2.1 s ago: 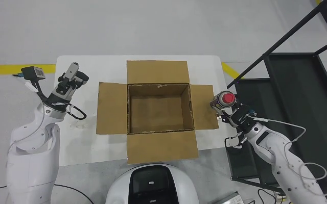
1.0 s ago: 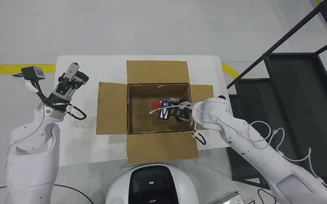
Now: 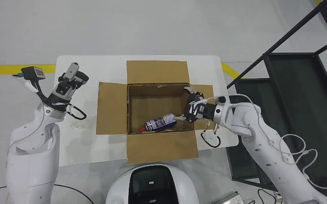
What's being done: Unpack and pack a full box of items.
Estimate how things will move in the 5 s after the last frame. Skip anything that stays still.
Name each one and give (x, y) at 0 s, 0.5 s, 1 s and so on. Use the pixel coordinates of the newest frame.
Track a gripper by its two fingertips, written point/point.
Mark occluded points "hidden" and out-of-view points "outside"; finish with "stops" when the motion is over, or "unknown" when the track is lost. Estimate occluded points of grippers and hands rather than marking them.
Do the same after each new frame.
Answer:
round metal flange with holes: hidden hidden (219, 115) (219, 115) (219, 115) (219, 115) (220, 115) (222, 113) (229, 105) (194, 104) (192, 105)
robot's right gripper: (173, 121)/(183, 89) (216, 122)/(235, 101) (217, 123)/(237, 102) (218, 122)/(237, 110) (209, 125)/(226, 112) (208, 122)/(223, 112) (211, 117)/(217, 114) (217, 116)/(223, 112) (222, 108)/(230, 103) (189, 111)/(194, 102) (187, 113)/(192, 103)

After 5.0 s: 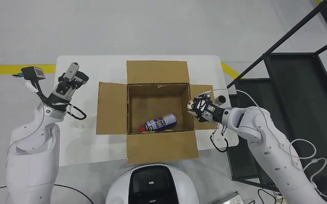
round metal flange with holes: (192, 105) (176, 105) (166, 106) hidden (168, 110) stops
robot's right gripper: (187, 113)/(192, 103) (171, 113)/(174, 103) (166, 112)/(168, 103) (164, 113)/(166, 105) (159, 120)/(164, 95) (176, 121)/(183, 91) (202, 115)/(216, 88) (212, 108)/(230, 87) (218, 106)/(237, 94) (212, 107)/(229, 96) (212, 103)/(222, 97)

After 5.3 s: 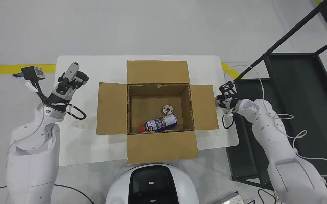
hollow metal cylinder: (220, 100) (221, 91) (203, 91) (184, 92) (166, 94) (152, 100) (155, 103) stops
robot's left gripper: (84, 70)/(76, 65) (84, 70)/(76, 65) (84, 70)/(76, 65) (84, 70)/(76, 65) (84, 70)/(76, 65) (84, 70)/(76, 65) (84, 70)/(76, 65) (84, 70)/(76, 65) (85, 76)/(77, 68) (91, 86)/(92, 76) (109, 86)/(108, 76)
robot's right gripper: (213, 100)/(218, 97) (218, 91)/(224, 87) (195, 87)/(200, 78) (166, 98)/(170, 89) (165, 99)/(168, 91) (149, 106)/(151, 98) (150, 110)/(152, 100) (145, 114)/(150, 88) (163, 133)/(165, 101) (174, 130)/(177, 100) (174, 130)/(177, 100)

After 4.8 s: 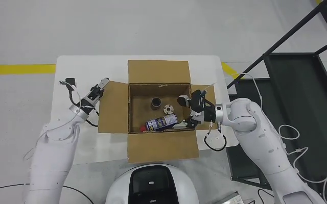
blue spray can with red cap: (160, 123) (160, 123) (160, 123) (159, 123) (153, 125) (150, 126) (150, 126) (150, 126) (154, 128) (158, 130) (161, 132)
round metal flange with holes: (169, 109) (169, 110) (169, 110) (168, 110) (162, 112) (159, 113) hidden hidden hidden hidden hidden
hollow metal cylinder: (156, 104) (156, 104) (157, 103) (156, 103) (149, 105) (146, 106) (146, 106) (146, 106) (151, 107) (155, 109) (159, 110)
cardboard box: (161, 108) (161, 108) (161, 108) (159, 108) (150, 109) (145, 110) (145, 110) (145, 110) (150, 112) (155, 113) (159, 115)
robot's left gripper: (106, 89)/(108, 79) (124, 85)/(122, 77) (143, 90)/(150, 83) (145, 93)/(155, 90) (144, 91)/(157, 90) (141, 88)/(153, 86) (131, 85)/(143, 82) (119, 76)/(126, 72) (102, 83)/(111, 77) (121, 91)/(132, 87) (118, 83)/(127, 78)
robot's right gripper: (174, 130)/(177, 100) (174, 130)/(177, 100) (196, 120)/(198, 100) (216, 110)/(219, 103) (203, 118)/(202, 106) (189, 129)/(182, 109) (163, 133)/(165, 112) (161, 140)/(159, 114) (185, 136)/(180, 109) (190, 139)/(186, 111) (194, 142)/(190, 114)

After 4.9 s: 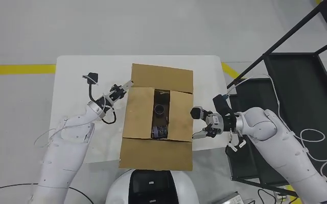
blue spray can with red cap: (161, 132) (161, 132) (160, 132) (160, 130) (161, 127) (161, 124) (163, 121) (161, 125) (158, 126) hidden hidden
hollow metal cylinder: (159, 110) (159, 110) (159, 110) (159, 109) (159, 107) (158, 104) (158, 102) (158, 104) stops
cardboard box: (159, 115) (159, 115) (159, 114) (159, 113) (159, 111) (159, 108) (159, 105) (159, 108) stops
robot's left gripper: (122, 87)/(132, 83) (114, 75)/(121, 69) (115, 74)/(123, 69) (112, 75)/(120, 70) (112, 75)/(119, 71) (112, 76)/(119, 72) (111, 76)/(119, 71) (109, 75)/(116, 70) (108, 74)/(114, 68) (108, 69)/(117, 64) (110, 65)/(119, 59)
robot's right gripper: (194, 140)/(190, 112) (198, 153)/(196, 127) (188, 170)/(187, 145) (194, 167)/(193, 143) (185, 176)/(183, 152) (190, 156)/(189, 135) (193, 151)/(192, 129) (190, 164)/(188, 144) (186, 162)/(180, 138) (185, 143)/(183, 121) (181, 141)/(181, 119)

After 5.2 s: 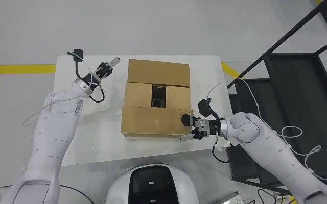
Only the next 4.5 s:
robot's left gripper: (110, 65)/(119, 59) (112, 68)/(125, 60) (124, 71)/(135, 62) (129, 64)/(133, 57) (132, 66)/(129, 61) (134, 83)/(135, 83) (131, 86)/(133, 89) (127, 81)/(123, 83) stops
robot's right gripper: (181, 141)/(181, 119) (181, 141)/(181, 119) (181, 141)/(181, 119) (182, 141)/(181, 119) (182, 141)/(181, 119) (180, 139)/(180, 117) (180, 116)/(182, 109) (180, 112)/(182, 108) (180, 112)/(182, 107) (180, 103)/(185, 109)

